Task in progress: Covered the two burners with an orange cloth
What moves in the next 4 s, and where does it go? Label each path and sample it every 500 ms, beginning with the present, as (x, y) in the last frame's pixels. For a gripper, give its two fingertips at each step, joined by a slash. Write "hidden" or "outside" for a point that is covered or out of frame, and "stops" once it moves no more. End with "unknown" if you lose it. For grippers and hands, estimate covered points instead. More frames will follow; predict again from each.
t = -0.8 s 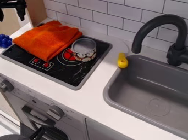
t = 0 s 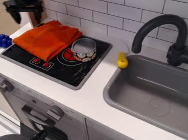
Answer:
orange cloth: (48, 39) (47, 41) (46, 43) (45, 45) (42, 50) (38, 55) (32, 61) (29, 64) (29, 64)
black gripper: (18, 23)/(39, 23) (26, 30)/(40, 30) (33, 37)/(42, 37) (39, 44)/(43, 44) (37, 49)/(41, 49) (32, 54)/(36, 54) (25, 60)/(29, 60) (21, 60)/(25, 60) (19, 56)/(23, 56)

